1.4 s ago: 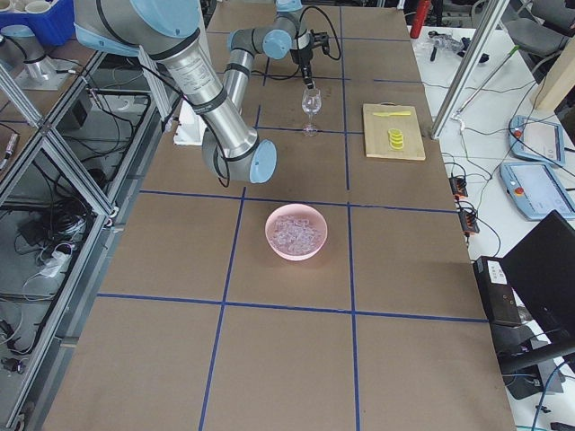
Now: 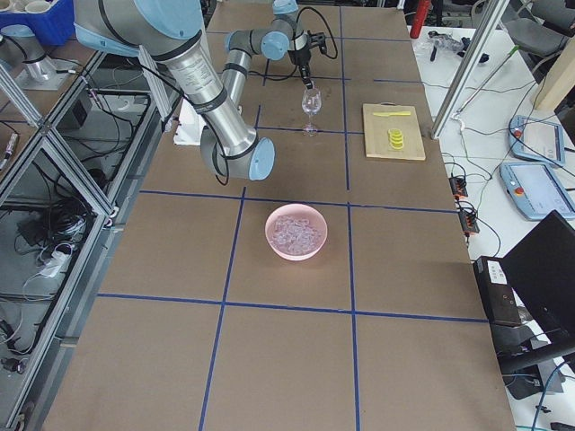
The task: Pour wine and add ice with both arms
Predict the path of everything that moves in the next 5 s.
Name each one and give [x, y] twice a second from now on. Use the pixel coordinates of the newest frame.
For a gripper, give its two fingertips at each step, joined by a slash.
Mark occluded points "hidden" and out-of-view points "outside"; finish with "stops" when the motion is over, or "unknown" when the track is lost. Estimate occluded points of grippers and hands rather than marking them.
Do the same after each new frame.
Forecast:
robot's right gripper: [310, 86]/[310, 89] [310, 85]/[310, 91] [309, 80]/[311, 94] [324, 97]/[328, 112] [344, 139]/[356, 155] [341, 188]/[355, 208] [320, 239]/[332, 265] [300, 275]/[305, 306] [288, 284]/[291, 316] [293, 282]/[295, 313] [294, 281]/[296, 313]

